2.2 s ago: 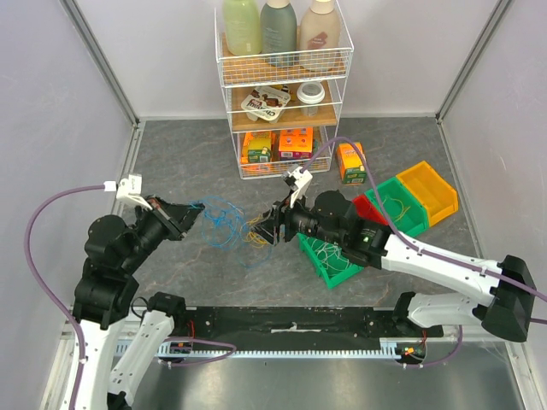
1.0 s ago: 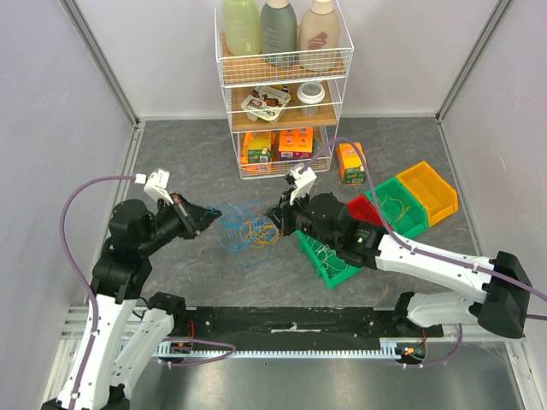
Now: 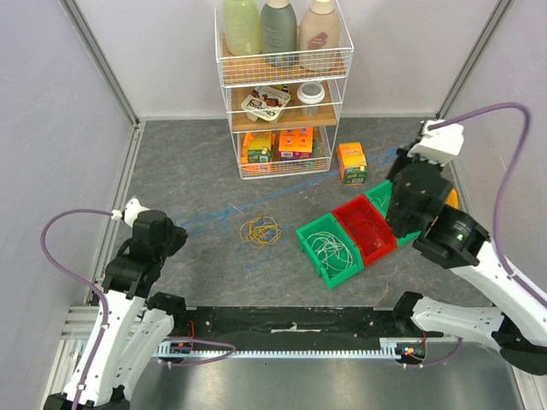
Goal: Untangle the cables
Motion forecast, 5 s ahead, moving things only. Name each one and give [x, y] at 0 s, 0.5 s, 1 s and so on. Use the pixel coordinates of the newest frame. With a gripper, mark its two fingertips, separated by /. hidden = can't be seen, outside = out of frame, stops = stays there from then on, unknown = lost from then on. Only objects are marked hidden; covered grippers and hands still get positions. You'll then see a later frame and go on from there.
thin blue cable: [303, 184] [401, 162] [348, 179] [430, 159] [434, 163] [432, 153] [436, 189] [427, 194] [425, 194] [426, 197] [430, 200]
thin blue cable: [205, 222] [205, 231] [214, 223] [234, 219] [241, 223] [242, 222] [242, 223] [247, 226] [255, 232] [260, 237] [264, 236]
robot's left gripper: [182, 230]/[182, 230] [185, 232]/[185, 232] [199, 216]/[199, 216] [218, 212]/[218, 212] [222, 213]/[222, 213] [222, 213]/[222, 213] [222, 213]/[222, 213] [227, 215]/[227, 215] [242, 218]/[242, 218] [249, 227]/[249, 227] [252, 225]/[252, 225]
robot's right gripper: [413, 146]/[413, 146] [371, 136]/[371, 136] [409, 136]/[409, 136] [474, 122]/[474, 122] [471, 142]/[471, 142] [489, 118]/[489, 118] [476, 152]/[476, 152] [450, 176]/[450, 176] [423, 169]/[445, 176] [262, 222]/[278, 212] [263, 239]/[270, 234]

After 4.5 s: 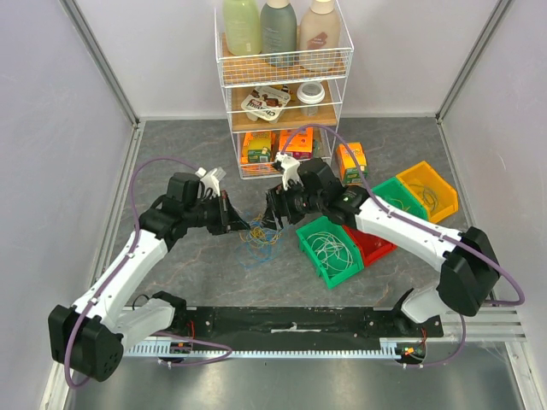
thin blue cable: [261, 237] [264, 236] [270, 232] [267, 223] [265, 215] [264, 215] [264, 215] [256, 219] [233, 222] [218, 210] [208, 206]
robot's left gripper: [249, 227]/[249, 227] [252, 225]/[252, 225] [243, 222]/[252, 221] [249, 224]/[258, 225] [249, 227]/[256, 227] [236, 225]/[247, 227] [233, 229]/[246, 228] [245, 227]/[245, 227] [207, 195]/[207, 195] [189, 171]/[189, 171] [188, 167]/[188, 167]
robot's right gripper: [261, 224]/[277, 214] [265, 237]/[269, 234] [274, 222]/[274, 222] [270, 214]/[270, 214] [265, 204]/[265, 204] [266, 204]/[266, 204] [266, 204]/[266, 204] [266, 206]/[266, 206] [264, 223]/[273, 211] [248, 219]/[260, 206] [239, 214]/[246, 205]

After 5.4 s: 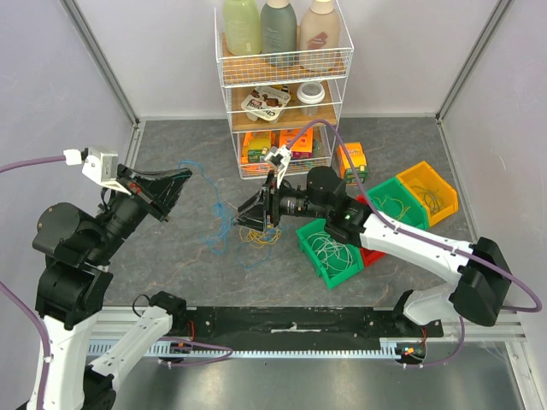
thin blue cable: [215, 211] [215, 205] [212, 207] [215, 208] [219, 200] [224, 192] [219, 191] [197, 198] [249, 193] [266, 247] [254, 249]
robot's left gripper: [190, 168]/[190, 168] [190, 168]/[190, 168] [190, 168]/[190, 168] [191, 168]/[191, 168] [171, 164]/[171, 164] [148, 172]/[148, 172] [130, 176]/[130, 176] [66, 188]/[66, 188] [163, 162]/[163, 162] [259, 209]/[259, 209] [264, 213]/[264, 213]
robot's right gripper: [232, 220]/[238, 210] [228, 219]/[232, 214] [233, 215]/[237, 210] [225, 216]/[228, 212] [237, 210]/[237, 210] [276, 202]/[276, 202] [289, 205]/[289, 205] [343, 204]/[343, 204] [320, 201]/[320, 201] [276, 212]/[276, 212] [269, 215]/[269, 215]

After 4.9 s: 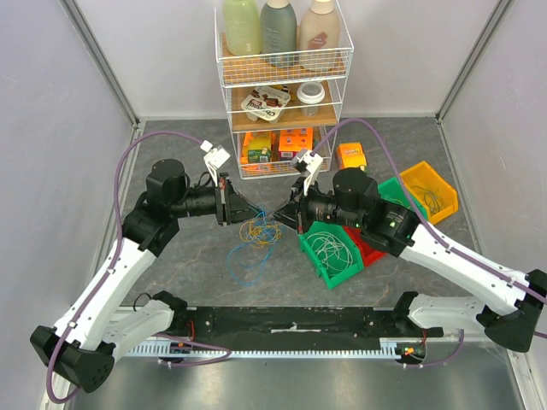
thin blue cable: [253, 249] [258, 248] [258, 245] [261, 235] [285, 206] [352, 170] [401, 160] [417, 177] [428, 196] hidden hidden
robot's left gripper: [264, 213]/[264, 213] [263, 213]/[263, 213] [266, 215]/[266, 215] [268, 216]/[268, 217] [255, 211]/[263, 217] [234, 199]/[247, 215] [234, 201]/[248, 217] [232, 207]/[247, 223] [230, 211]/[245, 227] [232, 220]/[250, 229] [229, 231]/[249, 232]
robot's right gripper: [269, 215]/[269, 215] [276, 218]/[276, 218] [277, 218]/[277, 218] [273, 220]/[273, 220] [285, 208]/[285, 208] [389, 133]/[389, 133] [433, 151]/[433, 151] [471, 136]/[471, 136] [458, 161]/[458, 161] [435, 178]/[435, 178] [418, 184]/[426, 187]

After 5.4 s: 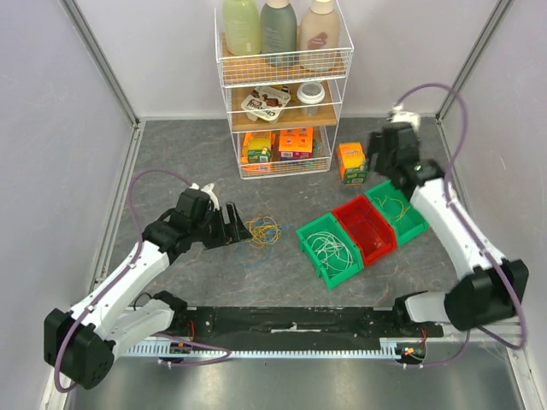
thin blue cable: [258, 245] [258, 245] [256, 247] [253, 249] [239, 204] [233, 179] [229, 161] [226, 145] [257, 142] [282, 152] [213, 223]
thin yellow cable: [262, 231] [262, 231] [262, 231] [260, 231] [259, 240] [256, 224] [252, 201] [249, 178] [241, 177] [223, 185] [160, 224]
robot's left gripper: [229, 241]/[250, 236] [242, 242]/[257, 237] [246, 239]/[260, 234] [240, 224]/[250, 219] [268, 252]/[271, 248] [252, 234]/[259, 228] [237, 218]/[246, 224] [238, 185]/[249, 191] [211, 197]/[211, 197] [142, 213]/[142, 213] [74, 224]/[74, 224]
robot's right gripper: [369, 162]/[394, 166] [262, 237]/[275, 228] [266, 246]/[276, 235] [260, 251]/[260, 251] [243, 192]/[243, 192] [232, 145]/[232, 145] [237, 120]/[237, 120] [228, 113]/[228, 113] [257, 97]/[257, 97] [349, 75]/[349, 75] [387, 84]/[387, 84]

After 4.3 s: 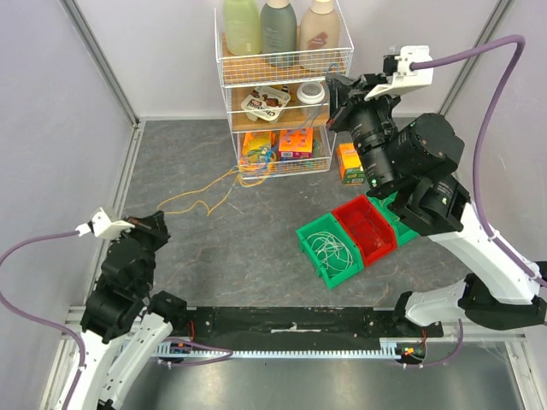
thin blue cable: [285, 141] [278, 175] [148, 270] hidden [225, 234] [224, 235] [224, 235] [224, 235] [224, 235] [223, 238] [220, 249]
thin yellow cable: [232, 179] [201, 196] [132, 250] [180, 228] [209, 210] [208, 211] [208, 212] [208, 212] [208, 212] [207, 217] [200, 231]
robot's left gripper: [160, 211]/[160, 211] [95, 220]/[95, 220] [75, 213]/[75, 213] [149, 194]/[149, 194] [167, 193]/[167, 193] [171, 197]/[171, 197] [170, 198]/[170, 198] [170, 198]/[170, 198] [172, 198]/[172, 198] [179, 196]/[179, 196] [168, 187]/[168, 187]
robot's right gripper: [331, 72]/[331, 72] [398, 75]/[398, 75] [343, 110]/[343, 110] [422, 100]/[422, 100] [461, 116]/[461, 116] [463, 118]/[463, 118] [487, 97]/[487, 97] [468, 129]/[468, 129] [444, 165]/[444, 165] [421, 178]/[435, 184] [294, 181]/[320, 171]

